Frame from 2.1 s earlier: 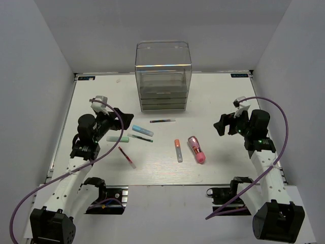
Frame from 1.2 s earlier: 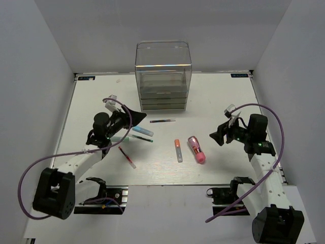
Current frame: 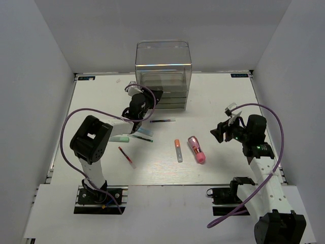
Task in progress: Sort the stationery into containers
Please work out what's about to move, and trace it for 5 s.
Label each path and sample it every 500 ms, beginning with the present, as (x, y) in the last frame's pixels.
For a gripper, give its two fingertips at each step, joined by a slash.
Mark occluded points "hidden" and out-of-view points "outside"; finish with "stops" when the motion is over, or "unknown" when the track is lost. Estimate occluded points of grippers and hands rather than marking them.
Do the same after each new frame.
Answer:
pink-capped pencil tube: (197, 150) (197, 150) (197, 150) (197, 150) (197, 150) (197, 151) (203, 145) (200, 128) (185, 102) (175, 95) (170, 87)
robot's left gripper: (158, 94)/(161, 91) (158, 94)/(159, 93) (157, 94)/(158, 93) (157, 92)/(157, 92) (158, 87)/(158, 87) (158, 85)/(159, 84) (159, 84)/(159, 84) (159, 82)/(160, 82) (161, 79)/(161, 79) stops
robot's right gripper: (211, 130)/(220, 124) (211, 131)/(219, 125) (203, 139)/(210, 130) (196, 146)/(202, 140) (193, 151)/(201, 143) (196, 156)/(201, 151) (202, 151)/(206, 145) (201, 130)/(204, 122) (188, 102)/(188, 94) (177, 96)/(176, 90) (173, 87)/(171, 81)

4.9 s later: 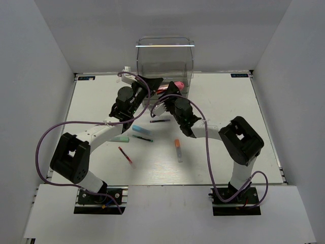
pink-capped pencil tube: (171, 88) (170, 80) (170, 78) (169, 76) (169, 73) (170, 71) stops
robot's left gripper: (161, 78)/(161, 78) (161, 78)/(161, 78) (161, 78)/(161, 77) (161, 77)/(161, 77) (161, 77)/(161, 77) (160, 78)/(161, 78) (159, 96)/(160, 94) (160, 106)/(163, 103) (162, 100)/(165, 97) (163, 96)/(165, 94) (163, 94)/(164, 92)
robot's right gripper: (173, 87)/(171, 82) (172, 78)/(170, 73) (174, 77)/(172, 72) (178, 80)/(173, 70) (177, 84)/(172, 72) (179, 103)/(177, 94) (188, 125)/(192, 114) (198, 121)/(200, 120) (198, 120)/(202, 118) stops

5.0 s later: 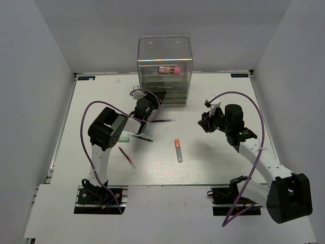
robot's left gripper: (163, 95)/(165, 92) (162, 96)/(162, 95) (159, 105)/(160, 104) (159, 110)/(160, 108) (154, 119)/(160, 114) (133, 118)/(147, 113) (117, 140)/(129, 130) (114, 151)/(124, 137) (114, 147)/(123, 133) (113, 143)/(122, 130) (112, 144)/(121, 130)
robot's right gripper: (198, 122)/(203, 118) (198, 123)/(203, 119) (195, 127)/(202, 120) (193, 130)/(200, 122) (188, 139)/(194, 130) (179, 140)/(185, 133) (174, 149)/(182, 143) (176, 147)/(180, 144) (176, 135)/(178, 133) (163, 99)/(164, 95) (161, 98)/(162, 94)

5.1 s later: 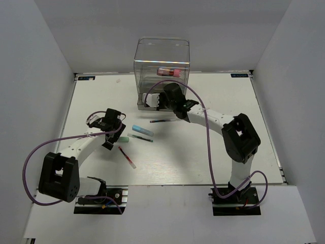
green highlighter: (118, 139) (118, 139) (117, 140) (117, 139) (122, 123) (140, 103) (151, 97) (156, 101) stops
robot's left gripper: (112, 144)/(121, 131) (113, 145)/(122, 132) (115, 147)/(122, 136) (117, 140)/(119, 137) (122, 125)/(124, 122) (141, 104)/(143, 100) (152, 98)/(154, 94) (153, 99)/(156, 90) (142, 108)/(148, 99) (108, 127)/(123, 122) (104, 130)/(120, 126)
robot's right gripper: (162, 98)/(162, 94) (163, 104)/(164, 95) (169, 117)/(173, 107) (173, 132)/(178, 122) (178, 133)/(181, 129) (183, 126)/(185, 123) (188, 120)/(191, 117) (190, 121)/(194, 116) (177, 135)/(180, 126) (145, 130)/(147, 120) (142, 133)/(145, 123)

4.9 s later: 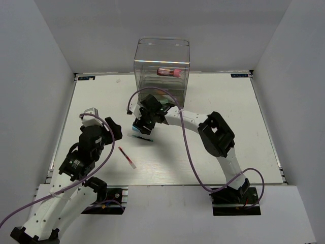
orange-capped highlighter: (166, 96) (166, 96) hidden hidden hidden hidden hidden hidden (168, 88) stops
green highlighter: (157, 102) (157, 102) hidden hidden hidden hidden hidden hidden hidden hidden (159, 91)
blue highlighter: (143, 131) (143, 131) (144, 116) hidden hidden hidden hidden hidden hidden hidden (171, 97)
robot's left gripper: (104, 130)/(120, 126) (103, 130)/(119, 126) (103, 130)/(119, 125) (103, 130)/(118, 125) (103, 130)/(118, 125) (103, 130)/(118, 125) (103, 130)/(118, 125) (103, 130)/(118, 125) (106, 129)/(121, 125) (131, 125)/(141, 121) (150, 122)/(153, 118)
robot's right gripper: (142, 132)/(145, 123) (144, 133)/(146, 128) (146, 126)/(147, 122) (160, 104)/(161, 100) (166, 100)/(167, 95) (164, 101)/(164, 100) (159, 115)/(159, 115) (164, 111)/(164, 111) (168, 102)/(168, 102) (172, 101)/(172, 101) (172, 109)/(179, 99)

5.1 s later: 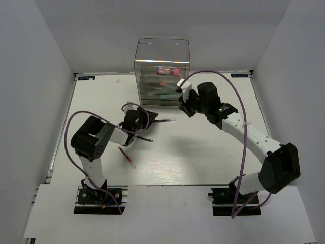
dark purple pen: (162, 121) (162, 121) (162, 121) (162, 121) (162, 121) (162, 121) (162, 121) (162, 121) (163, 122) (166, 126) (166, 105)
robot's left gripper: (155, 119)/(158, 114) (161, 107)/(164, 102) (161, 104)/(163, 100) (162, 103)/(162, 102) (162, 108)/(163, 108) (159, 113)/(162, 109) (137, 113)/(151, 109) (107, 131)/(124, 130) (102, 132)/(120, 130) (110, 134)/(125, 131) (126, 147)/(137, 138)
robot's right gripper: (179, 107)/(179, 107) (187, 109)/(187, 109) (187, 108)/(187, 108) (187, 111)/(187, 111) (184, 116)/(188, 111) (181, 127)/(183, 118) (172, 127)/(171, 118) (169, 123)/(168, 114) (169, 121)/(169, 120) (173, 126)/(173, 125) (172, 107)/(172, 105)

